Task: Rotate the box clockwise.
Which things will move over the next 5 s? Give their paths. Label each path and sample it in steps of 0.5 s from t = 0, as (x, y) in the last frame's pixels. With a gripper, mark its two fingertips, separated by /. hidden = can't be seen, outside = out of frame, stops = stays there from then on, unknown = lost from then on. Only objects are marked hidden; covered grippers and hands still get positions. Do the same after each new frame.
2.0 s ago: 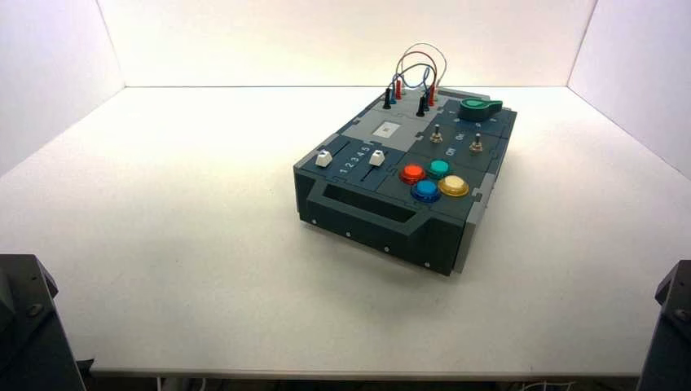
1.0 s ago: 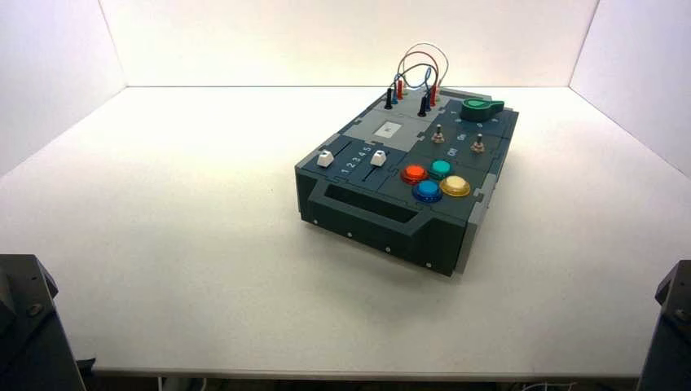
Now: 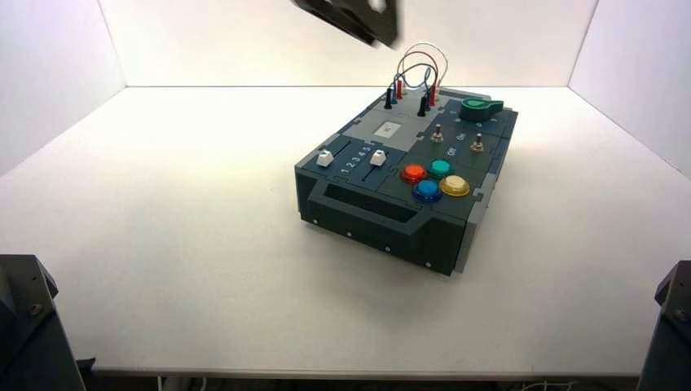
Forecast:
robot's left gripper: (366, 40)/(409, 47) (429, 121)/(462, 137) (448, 123)/(476, 139) (447, 151)/(473, 169) (465, 174)/(489, 194) (457, 188)/(479, 209) (475, 173)/(498, 193) (482, 193)/(503, 214) (483, 196)/(501, 215) (472, 196)/(488, 213) (470, 195)/(484, 211)
robot's right gripper: outside (415, 4)/(415, 4) (393, 29)/(394, 29) (377, 41)/(378, 41) (366, 57)/(367, 57) (371, 88)/(371, 88) (372, 92)/(372, 92) (372, 93)/(372, 93) (376, 91)/(377, 91) (380, 98)/(380, 98) (384, 99)/(384, 99)

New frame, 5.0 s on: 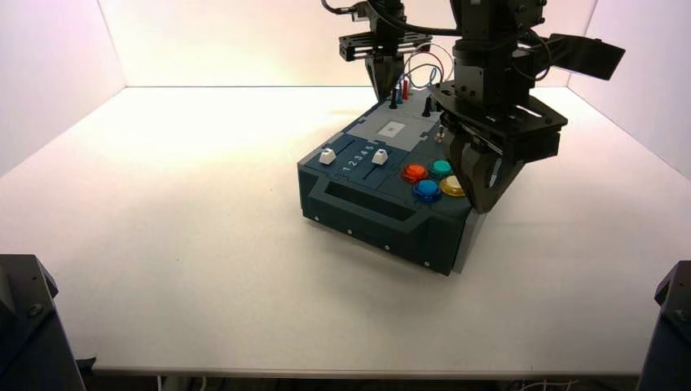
dark control box with buttons and wires: (412, 175) (413, 175) (413, 175) (413, 175) (413, 175) (417, 176) (418, 175) (417, 172) (416, 170) (414, 164) (411, 150)
robot's left gripper: (470, 195)/(484, 211) (470, 197)/(484, 212) (476, 199)/(488, 214) (508, 213)/(521, 230) (509, 215)/(521, 232) (492, 214)/(502, 226) (478, 211)/(485, 220) (463, 209)/(468, 216) (450, 214)/(455, 221) (429, 212)/(433, 218) (371, 211)/(374, 215)
robot's right gripper: (384, 99)/(384, 99) (384, 100)/(384, 100) (383, 102)/(384, 102) (383, 103)/(383, 103) (383, 103)/(383, 103) (387, 103)/(387, 103) (399, 99)/(399, 99) (406, 95)/(406, 95) (408, 99)/(408, 99) (416, 100)/(416, 100) (436, 100)/(436, 100)

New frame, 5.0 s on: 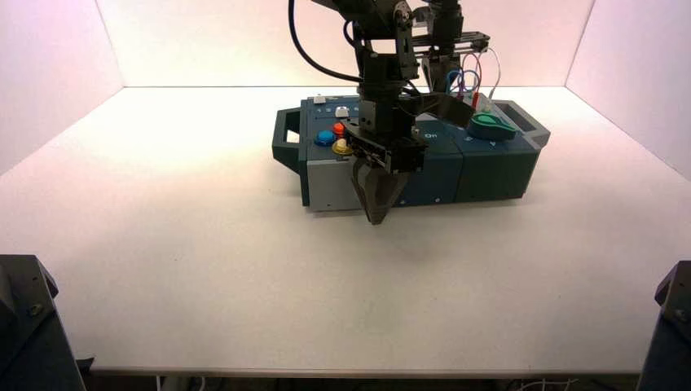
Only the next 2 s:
robot's left gripper: (371, 211)/(374, 215) (374, 193)/(377, 197) (392, 96)/(396, 99) (363, 66)/(368, 70) (316, 27)/(321, 30)
robot's right gripper: (436, 100)/(436, 100) (424, 90)/(424, 90) (391, 37)/(391, 37) outside outside

